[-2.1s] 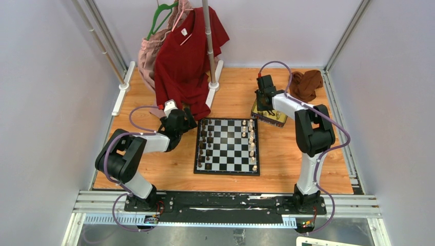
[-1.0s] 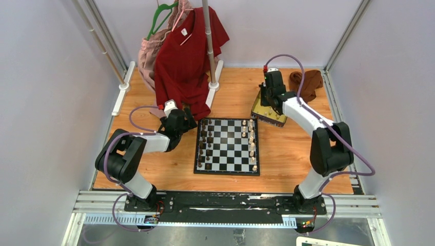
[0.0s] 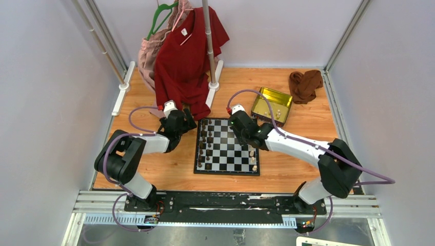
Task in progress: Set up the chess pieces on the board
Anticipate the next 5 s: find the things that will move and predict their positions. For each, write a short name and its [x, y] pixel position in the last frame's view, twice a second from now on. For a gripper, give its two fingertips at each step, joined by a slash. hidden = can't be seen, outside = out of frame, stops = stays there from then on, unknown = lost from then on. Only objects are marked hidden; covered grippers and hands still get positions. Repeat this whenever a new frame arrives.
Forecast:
robot's right gripper: [242, 137]/[242, 137] [242, 139]/[242, 139] [243, 139]/[243, 139] [244, 140]/[244, 140] [243, 140]/[245, 139] [243, 140]/[246, 139] [242, 137]/[245, 135] [252, 116]/[260, 114] [270, 108]/[277, 108] [268, 108]/[275, 108] [269, 109]/[272, 109]

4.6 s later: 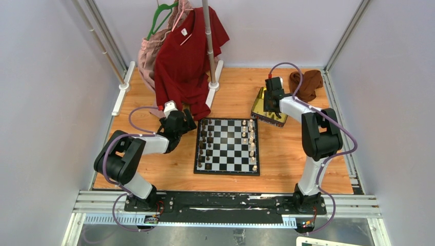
robot's right gripper: [268, 109]/[275, 109] [270, 110]/[272, 110] [270, 106]/[270, 106] [268, 101]/[268, 101] [244, 123]/[244, 123] [242, 145]/[242, 145] [243, 148]/[243, 148] [244, 146]/[244, 146] stops

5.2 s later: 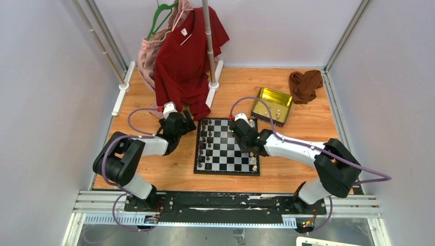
robot's right gripper: [243, 146]/[246, 145] [243, 133]/[246, 131] [268, 109]/[271, 108] [278, 110]/[281, 110] [278, 109]/[278, 109] [276, 103]/[276, 103] [253, 110]/[253, 110] [244, 139]/[244, 139] [243, 150]/[243, 150] stops

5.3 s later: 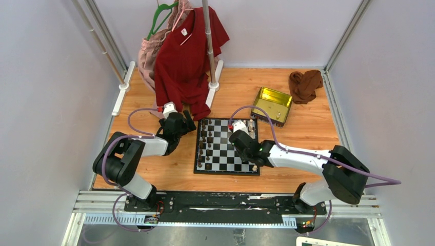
robot's right gripper: [243, 151]/[243, 151] [243, 151]/[243, 151] [242, 152]/[245, 151] [243, 152]/[246, 151] [240, 149]/[243, 148] [248, 119]/[254, 117] [274, 107]/[279, 107] [275, 113]/[281, 114] [278, 114]/[278, 114] [277, 111]/[277, 111] [271, 104]/[271, 104]

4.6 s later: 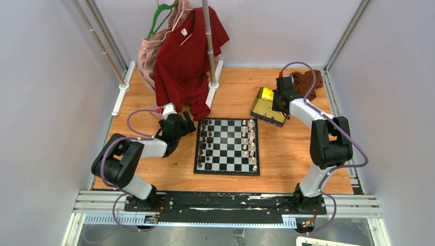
robot's left gripper: [177, 128]/[192, 122] [172, 126]/[188, 120] [166, 120]/[184, 116] [163, 122]/[182, 119] [163, 122]/[182, 119] [163, 123]/[183, 120] [164, 123]/[183, 120] [164, 123]/[183, 120] [164, 124]/[184, 121] [164, 124]/[184, 121] [172, 104]/[192, 101]
robot's right gripper: [276, 108]/[276, 108] [267, 103]/[267, 103] [248, 122]/[248, 122] [245, 153]/[245, 153] [244, 162]/[244, 162] [246, 161]/[246, 161] [245, 159]/[245, 159] [245, 159]/[245, 159] [243, 160]/[245, 158] [243, 159]/[247, 157] [237, 119]/[242, 117]

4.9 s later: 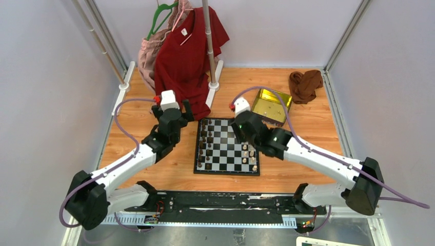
gold tin box: [272, 106] [272, 106] [272, 106] [272, 109] [273, 112] [278, 114] [281, 110] stops
robot's left gripper: [168, 110]/[188, 107] [185, 99]/[204, 97] [187, 99]/[206, 97] [187, 99]/[207, 97] [189, 101]/[207, 99] stops
robot's right gripper: [236, 130]/[241, 127] [254, 106]/[259, 104] [254, 108]/[258, 107] [254, 115]/[257, 114] [255, 113]/[255, 113] [260, 110]/[260, 110] [263, 101]/[263, 101] [263, 98]/[265, 98] [264, 98]/[267, 98] [269, 98]/[272, 98] [271, 101]/[275, 101]

